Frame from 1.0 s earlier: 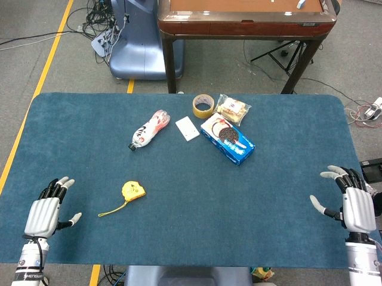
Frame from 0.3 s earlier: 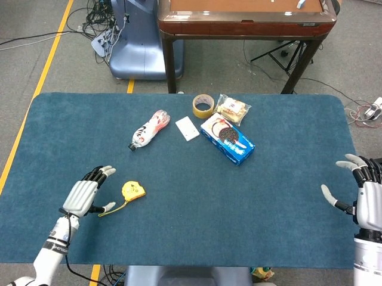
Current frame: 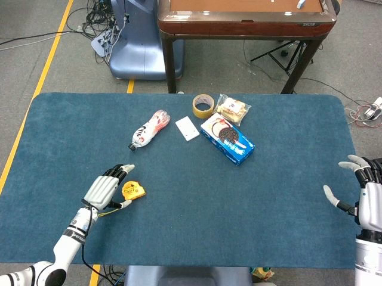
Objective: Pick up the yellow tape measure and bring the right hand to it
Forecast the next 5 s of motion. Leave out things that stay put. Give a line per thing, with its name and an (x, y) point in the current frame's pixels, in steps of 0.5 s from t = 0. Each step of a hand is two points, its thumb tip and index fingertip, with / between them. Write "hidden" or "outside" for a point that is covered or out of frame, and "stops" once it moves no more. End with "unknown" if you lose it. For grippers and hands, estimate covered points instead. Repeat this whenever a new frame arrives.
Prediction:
yellow tape measure: (133, 191) (133, 191) (132, 189) (131, 189) (134, 186) (138, 175) (144, 166) (147, 164) (149, 165) (147, 164) (145, 164)
left robot hand: (131, 201)/(134, 166) (137, 203)/(141, 170) (134, 199)/(135, 167) (131, 198)/(132, 173) (133, 195)/(132, 174) (138, 185)/(136, 164) (145, 177)/(142, 155) (149, 176)/(145, 153) (150, 176)/(146, 153) (148, 175)/(145, 153) (146, 174)/(142, 153)
right robot hand: (325, 186)/(338, 164) (326, 188)/(341, 166) (329, 189)/(343, 167) (328, 190)/(343, 168) (328, 189)/(342, 167) (301, 182)/(310, 157) (234, 175)/(238, 140) (182, 172)/(181, 135) (158, 171)/(155, 134) (157, 167)/(153, 133) (158, 160)/(155, 129)

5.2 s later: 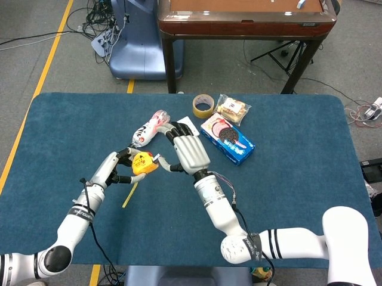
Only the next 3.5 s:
yellow tape measure: (144, 163) (143, 163) (143, 162) (143, 162) (142, 162) (138, 164) (132, 168) (122, 171)
left robot hand: (145, 174)/(141, 153) (144, 173)/(140, 152) (144, 173)/(140, 151) (144, 173)/(140, 151) (143, 173)/(139, 151) (139, 174)/(135, 153) (132, 179)/(129, 158) (122, 182)/(119, 161)
right robot hand: (159, 157)/(156, 127) (158, 153)/(158, 142) (157, 154)/(159, 151) (156, 153)/(158, 150) (155, 153)/(157, 150) (165, 151)/(166, 148) (183, 147)/(185, 144) (204, 142)/(205, 139)

